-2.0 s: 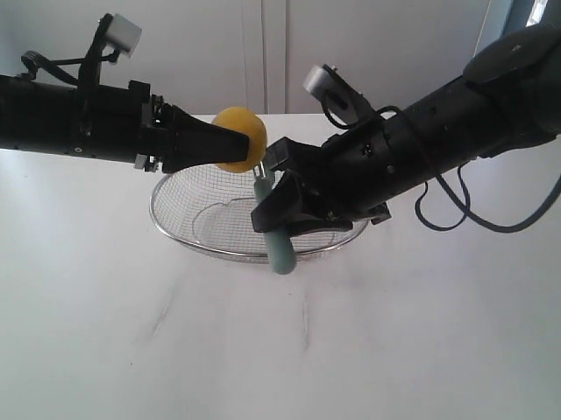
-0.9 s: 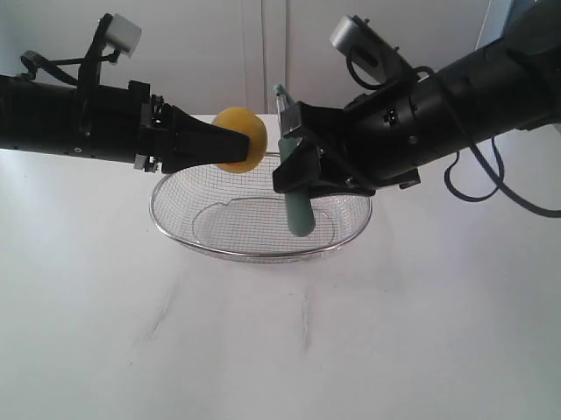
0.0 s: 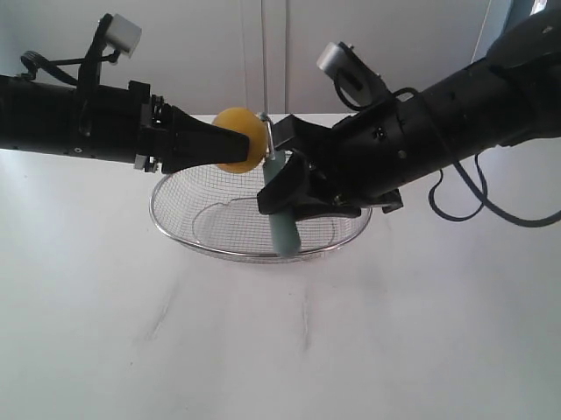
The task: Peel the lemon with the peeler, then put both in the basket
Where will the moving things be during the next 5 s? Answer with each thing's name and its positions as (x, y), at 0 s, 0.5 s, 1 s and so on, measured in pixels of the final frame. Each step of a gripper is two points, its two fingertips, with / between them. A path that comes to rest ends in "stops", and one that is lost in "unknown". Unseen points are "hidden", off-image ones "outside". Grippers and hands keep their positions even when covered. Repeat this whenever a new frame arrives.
yellow lemon: (240, 140) (240, 140) (240, 140) (240, 140) (240, 140) (240, 139) (238, 130) (238, 129) (239, 134) stops
teal peeler: (279, 185) (284, 172) (290, 168) (295, 198) (280, 213) (271, 203) (278, 178) (290, 163) (307, 150) (325, 136) (314, 165)
robot's right gripper: (258, 211)/(277, 220) (262, 180)/(281, 189) (274, 192)/(294, 198) (283, 215)/(303, 219) (260, 240)/(278, 246) (252, 231)/(270, 238) (263, 182)/(282, 189) (275, 172)/(294, 178) (297, 144)/(318, 149) (319, 145)/(340, 142) (310, 174)/(328, 170)

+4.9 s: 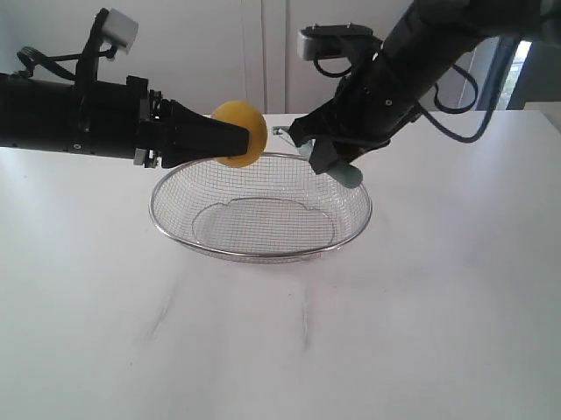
yellow lemon: (239, 134) (239, 135) (239, 137) (239, 138) (239, 139) (236, 140) (231, 142) (225, 144) (192, 162) (155, 170) (187, 185)
teal peeler: (317, 157) (306, 184) (304, 198) (289, 210) (266, 218) stops
robot's left gripper: (235, 142)/(253, 140) (235, 142)/(253, 140) (235, 143)/(253, 141) (235, 145)/(252, 145) (235, 146)/(252, 145) (235, 147)/(252, 146) (234, 149)/(252, 148) (222, 151)/(245, 153) (186, 169)/(217, 173) (138, 160)/(180, 181) (167, 171)/(211, 187)
robot's right gripper: (314, 168)/(332, 164) (301, 194)/(317, 190) (302, 215)/(317, 211) (301, 218)/(318, 213) (297, 209)/(321, 202) (313, 187)/(316, 187) (319, 198)/(321, 198) (385, 168)/(387, 168) (424, 166)/(426, 166) stops

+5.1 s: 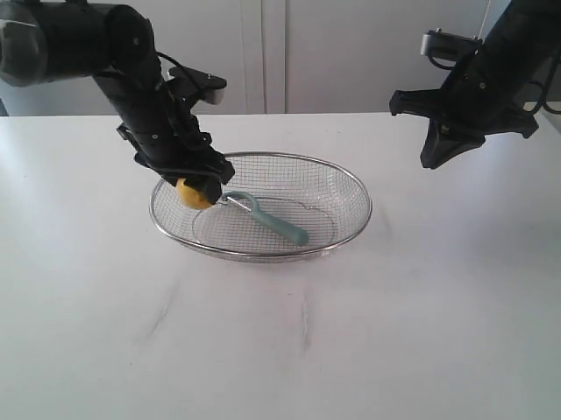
yellow lemon: (196, 188) (208, 201) (220, 214) stops
robot's left gripper: (177, 181)/(220, 195) (206, 204)/(245, 215) (206, 213)/(245, 225) (203, 208)/(249, 222) (194, 177)/(227, 188) (162, 165)/(164, 166) (85, 171)/(88, 171) (56, 182)/(60, 182) (25, 168)/(29, 168) (17, 155)/(21, 155) outside

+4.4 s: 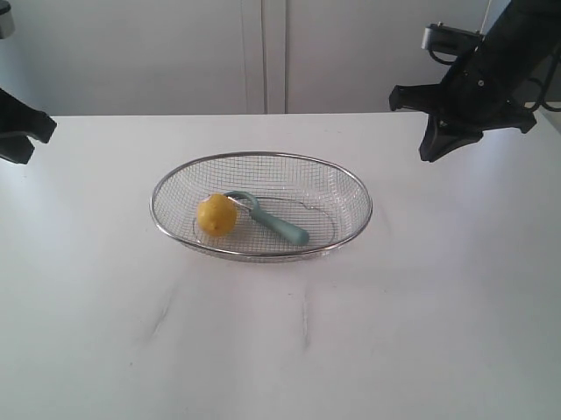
robot's left gripper: (25, 156)/(28, 156) outside outside outside outside outside outside outside stops

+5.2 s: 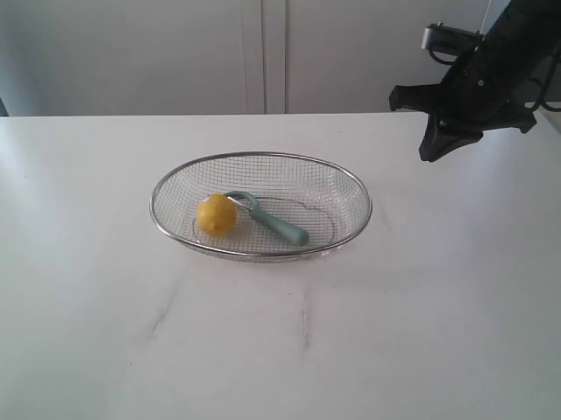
robot's right gripper: (423, 158)/(425, 158) (479, 123)/(481, 123) (559, 127)/outside outside outside outside outside outside outside outside outside

